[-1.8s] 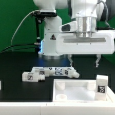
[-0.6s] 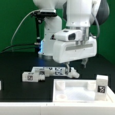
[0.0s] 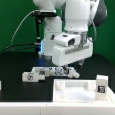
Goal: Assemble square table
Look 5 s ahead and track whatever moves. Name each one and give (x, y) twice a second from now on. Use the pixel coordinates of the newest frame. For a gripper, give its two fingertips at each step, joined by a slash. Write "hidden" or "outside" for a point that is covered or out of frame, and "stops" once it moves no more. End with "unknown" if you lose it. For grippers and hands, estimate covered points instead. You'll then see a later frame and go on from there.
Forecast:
white table leg: (70, 72) (70, 72) (70, 72) (69, 73) (77, 72) (79, 72) (83, 73) (82, 74) (82, 75) stops
gripper: (67, 73)/(78, 69) (71, 72)/(81, 68) (67, 73)/(77, 70) (67, 74)/(73, 72) (79, 72)/(81, 71) (81, 73)/(80, 71) (86, 73)/(83, 71) (89, 74)/(83, 73) (87, 75)/(81, 74) (91, 70)/(79, 67) (94, 69)/(85, 65)

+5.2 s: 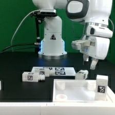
gripper: (93, 69)/(86, 66) (90, 69)/(93, 67) (87, 69)/(97, 68) (79, 70)/(95, 70) (80, 69)/(97, 71) (69, 68)/(85, 70) (71, 69)/(87, 71) (70, 70)/(86, 72) (73, 70)/(88, 74) (74, 73)/(88, 76) (78, 74)/(84, 76)

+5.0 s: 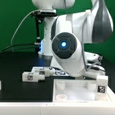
white table leg: (80, 75) (76, 60) (77, 58) (77, 57) (73, 63) (69, 69) (65, 74) (63, 78) (63, 82) (63, 84) (63, 84)
gripper: (78, 74)/(84, 76) (72, 59)/(80, 59) (72, 61)/(80, 61) (73, 56)/(81, 55) (71, 58)/(81, 58) (67, 63)/(77, 63) (58, 72)/(69, 72) (54, 77)/(64, 77) (57, 79)/(67, 80) (57, 82)/(67, 82) (55, 82)/(69, 83)

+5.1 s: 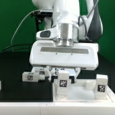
gripper: (53, 82)/(71, 83) (54, 81)/(78, 80) (56, 80)/(75, 80) (60, 81)/(70, 81) (63, 81)/(69, 83) (66, 81)/(71, 85) (57, 81)/(77, 84) (54, 83)/(77, 81) (57, 83)/(69, 83) (58, 84)/(68, 85) (61, 83)/(64, 86)

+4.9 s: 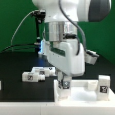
gripper: (61, 83)/(65, 86) (60, 82)/(67, 86) (56, 83)/(77, 85) (51, 83)/(74, 82) (57, 82)/(67, 82) (58, 82)/(66, 85) (62, 82)/(63, 85) (59, 81)/(70, 86) (54, 80)/(75, 83) (53, 81)/(73, 83) (59, 82)/(68, 83)

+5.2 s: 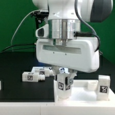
gripper: (60, 81)/(67, 84) (64, 82)/(64, 84) (60, 81)/(73, 86) (55, 82)/(76, 85) (56, 82)/(70, 84) (59, 82)/(65, 85) (65, 82)/(63, 85) (64, 82)/(64, 85) (60, 81)/(71, 86) (57, 82)/(72, 85) (63, 82)/(67, 84)

